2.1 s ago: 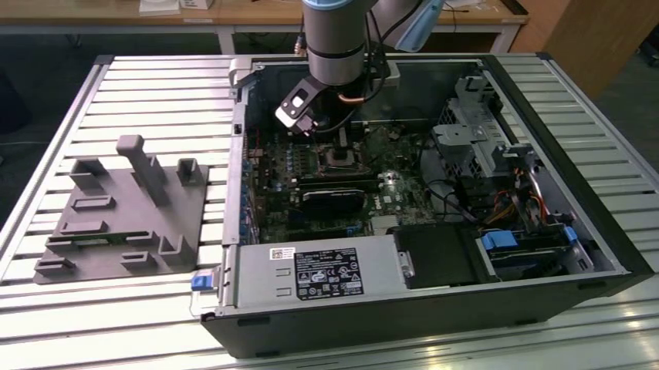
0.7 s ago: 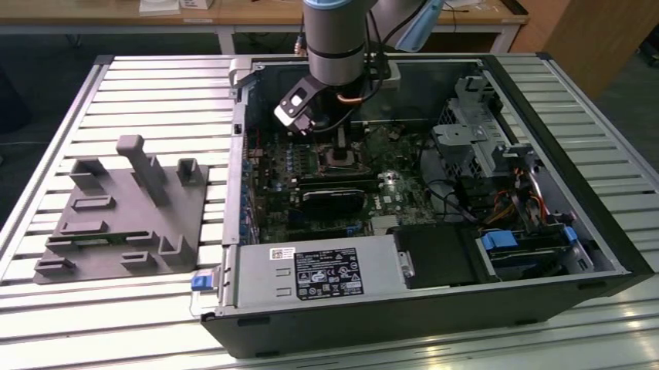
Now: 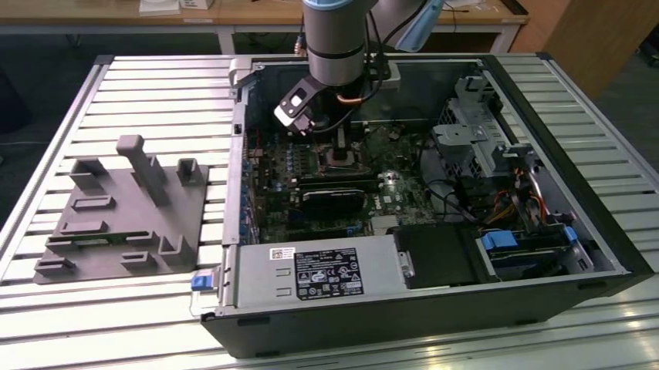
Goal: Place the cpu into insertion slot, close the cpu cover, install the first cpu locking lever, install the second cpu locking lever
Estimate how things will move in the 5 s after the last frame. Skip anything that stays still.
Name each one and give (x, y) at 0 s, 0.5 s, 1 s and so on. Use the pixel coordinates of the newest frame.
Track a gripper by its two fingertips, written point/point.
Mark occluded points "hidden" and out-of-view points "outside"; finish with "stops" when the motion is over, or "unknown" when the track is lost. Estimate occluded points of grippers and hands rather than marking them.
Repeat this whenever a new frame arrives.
gripper: (340, 162)/(340, 162) (340, 162)/(340, 162) (340, 162)/(340, 162) (341, 161)/(341, 160) (341, 157)/(341, 157) (342, 153)/(342, 153) (342, 149)/(342, 149) (343, 145)/(343, 144) stops

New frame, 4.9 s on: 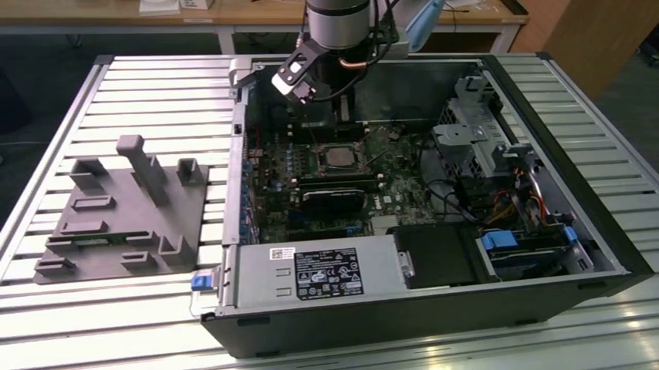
gripper: (344, 141)/(344, 141) (344, 141)/(344, 141) (344, 139)/(344, 138) (345, 138)/(345, 137) (348, 137)/(348, 137) (354, 137)/(354, 137) (356, 137)/(356, 137) (358, 137)/(358, 137) (366, 137)/(366, 136) (374, 136)/(374, 136) (383, 136)/(383, 135)

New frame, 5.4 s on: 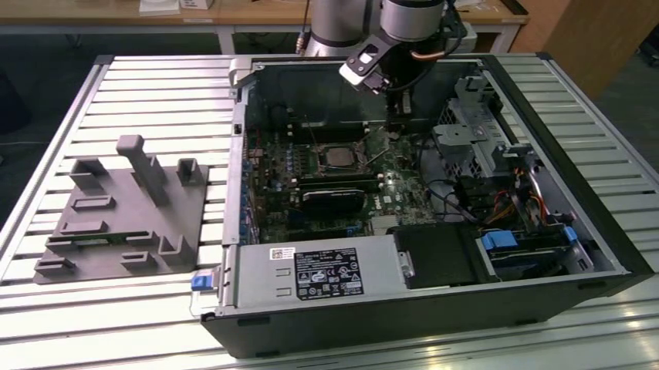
gripper: (390, 135)/(390, 135) (396, 135)/(396, 135) (398, 136)/(398, 135) (398, 139)/(398, 139) (397, 142)/(397, 142) (396, 145)/(396, 145) (396, 145)/(396, 145) (391, 146)/(391, 145) (386, 146)/(386, 146) (386, 146)/(386, 146) (380, 146)/(380, 146)

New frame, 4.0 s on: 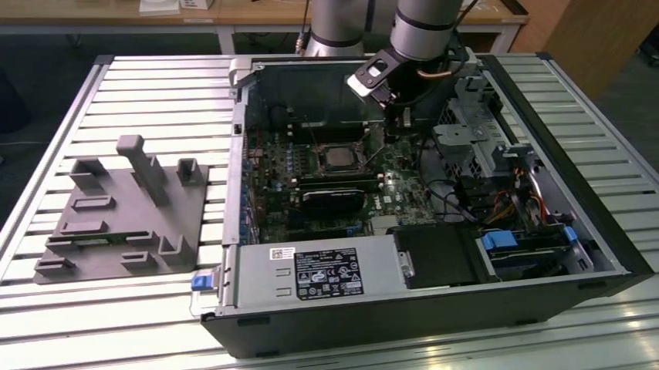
metal CPU socket cover: (373, 141) (368, 141) (364, 140) (360, 140) (355, 141) (351, 146) (346, 150) (342, 154) stops
gripper: (386, 146)/(386, 146) (386, 146)/(386, 146) (380, 146)/(380, 146) (372, 147)/(372, 147) (364, 147)/(364, 147) (363, 147)/(363, 147) (364, 148)/(364, 147) (361, 148)/(361, 148) (353, 150)/(353, 149) (346, 151)/(346, 151) (342, 153)/(342, 153)

